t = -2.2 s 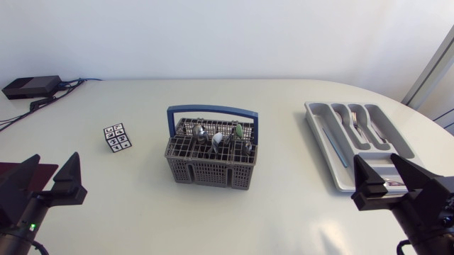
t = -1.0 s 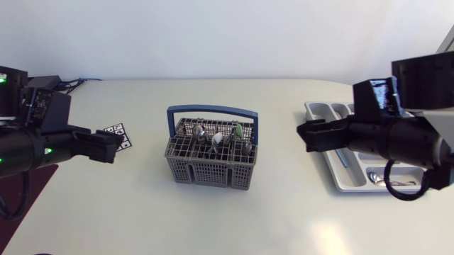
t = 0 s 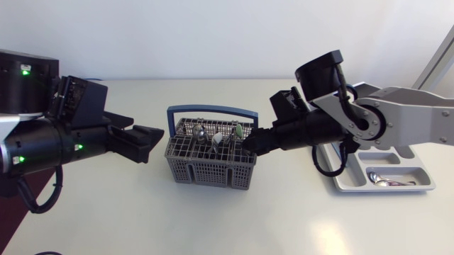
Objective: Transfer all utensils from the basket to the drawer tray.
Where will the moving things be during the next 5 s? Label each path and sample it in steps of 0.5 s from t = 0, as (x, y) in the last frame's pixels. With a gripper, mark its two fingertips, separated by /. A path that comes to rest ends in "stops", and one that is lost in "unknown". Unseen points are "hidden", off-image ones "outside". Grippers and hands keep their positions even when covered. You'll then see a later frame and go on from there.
grey-handled metal spoon: (244, 159) (244, 159) (244, 159) (249, 146) (290, 119) (362, 129) (395, 151) (399, 163) (403, 175) (398, 179) (387, 176)
robot's left gripper: (133, 120)/(166, 133) (140, 124)/(172, 137) (140, 124)/(172, 137) (142, 125)/(173, 138) (143, 125)/(174, 139) (145, 127)/(176, 140) (159, 128)/(189, 140) stops
robot's right gripper: (241, 147)/(254, 144) (239, 149)/(248, 147) (243, 146)/(244, 146) (247, 131)/(247, 131) (289, 93)/(289, 93) (374, 113)/(375, 113) (405, 152)/(405, 152) (402, 170)/(403, 170) (416, 172)/(416, 172) (411, 194)/(411, 194) (390, 183)/(390, 183)

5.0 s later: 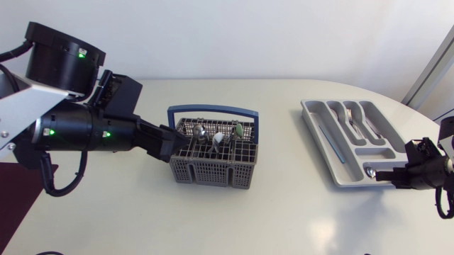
grey-handled metal spoon: (387, 176) (383, 168) (383, 168) (383, 168) (383, 168) (383, 168) (383, 168) (383, 168) hidden hidden hidden
metal spoon: (216, 155) (216, 155) hidden hidden hidden (216, 155) (216, 155) (216, 155) (224, 148) (235, 139) (245, 129)
robot's left gripper: (161, 130)/(190, 142) (161, 130)/(190, 142) (163, 126)/(192, 138) (183, 138)/(211, 152) (205, 142)/(228, 150) (210, 146)/(227, 150) (213, 144)/(225, 146) (217, 146)/(221, 147) (221, 143)/(221, 143) (219, 109)/(220, 109) (240, 109)/(240, 109)
robot's right gripper: (390, 183)/(390, 183) (379, 162)/(382, 162) (370, 159)/(386, 159) (350, 146)/(369, 144) (337, 147)/(356, 145) (337, 152)/(356, 150) (335, 153)/(354, 150) (335, 153)/(354, 150) (335, 154)/(354, 151) (333, 145)/(352, 141) (313, 145)/(329, 134)

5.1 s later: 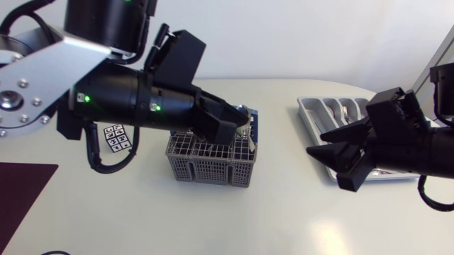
metal spoon: (247, 127) (260, 154) (271, 176) (273, 181) (300, 174) (359, 155) (389, 156) (393, 160) (387, 164) (382, 167) (380, 169)
robot's left gripper: (249, 120)/(249, 120) (269, 161)/(269, 161) (276, 172)/(276, 172) (276, 174)/(277, 175) (251, 113)/(275, 125) (224, 107)/(249, 118) (207, 107)/(230, 117) (200, 111)/(223, 121) (195, 114)/(217, 123) (186, 118)/(208, 126) (184, 126)/(205, 135)
robot's right gripper: (305, 152)/(320, 139) (278, 186)/(286, 164) (269, 190)/(272, 178) (266, 188)/(266, 186) (285, 181)/(285, 181) (355, 159)/(355, 159) (387, 161)/(387, 161) (398, 158)/(398, 158) (392, 158)/(392, 158) (387, 166)/(395, 158) (381, 161)/(401, 145)

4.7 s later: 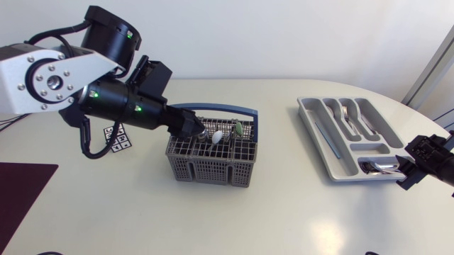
metal spoon: (201, 143) (201, 143) (201, 143) (201, 143) (201, 143) (201, 141) (199, 128) (198, 115) (229, 130) (253, 159) (259, 162)
robot's left gripper: (184, 121)/(206, 130) (182, 124)/(203, 134) (186, 128)/(205, 141) (195, 126)/(210, 137) (203, 132)/(210, 138) (209, 137)/(210, 138) (202, 125)/(202, 126) (197, 106)/(197, 106) (229, 119)/(229, 119) (255, 151)/(255, 151) (264, 157)/(264, 158)
robot's right gripper: (395, 159)/(408, 147) (363, 165)/(382, 147) (315, 175)/(332, 153) (293, 174)/(310, 151) (280, 173)/(297, 150) (279, 170)/(296, 148) (279, 170)/(296, 148) (281, 168)/(298, 143) (278, 168)/(293, 137) (267, 179)/(275, 152) (255, 176)/(260, 159)

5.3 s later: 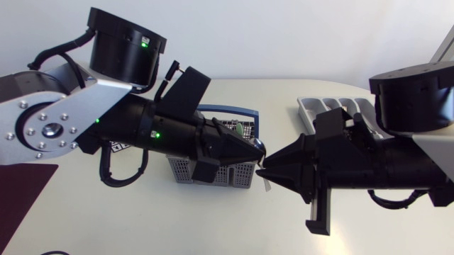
metal spoon: (262, 164) (294, 158) (325, 151) (388, 149) (387, 155) (385, 161) (384, 168) stops
robot's left gripper: (265, 156)/(265, 157) (264, 136)/(276, 148) (217, 99)/(236, 107) (207, 116)/(225, 128) (203, 121)/(221, 133) (202, 121)/(220, 133) (203, 124)/(220, 136) (205, 129)/(222, 140) (212, 128)/(224, 137) (218, 137)/(223, 140) (221, 138)/(221, 139)
robot's right gripper: (255, 175)/(257, 167) (255, 178)/(255, 177) (316, 158)/(316, 158) (380, 152)/(380, 152) (386, 160)/(386, 160) (387, 165)/(390, 162) (400, 160)/(419, 140) (388, 159)/(411, 137) (370, 168)/(391, 146) (368, 171)/(390, 149) (363, 175)/(383, 152)

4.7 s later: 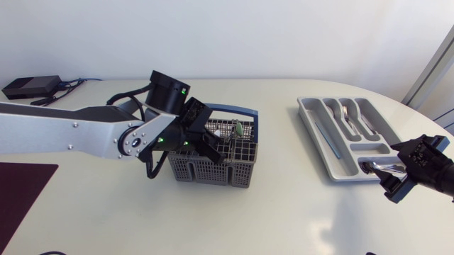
white plastic spoon: (212, 149) (213, 143) (217, 131) (229, 119) (250, 144) (261, 154) (263, 156) (262, 160) (320, 144) (348, 151) (376, 158)
robot's left gripper: (220, 139)/(222, 140) (220, 132)/(221, 133) (222, 121)/(222, 121) (234, 106)/(234, 106) (256, 130)/(257, 131) (268, 142)/(269, 142) (271, 143)/(271, 143) (268, 119)/(282, 127) (219, 82)/(239, 87) (218, 109)/(239, 119) (213, 122)/(233, 133)
robot's right gripper: (368, 171)/(390, 149) (362, 174)/(382, 151) (353, 171)/(374, 148) (321, 167)/(338, 141) (280, 167)/(288, 135) (259, 168)/(264, 145) (256, 160)/(258, 153) (255, 161)/(255, 160) (314, 146)/(314, 146) (387, 148)/(387, 148) (397, 155)/(397, 154)

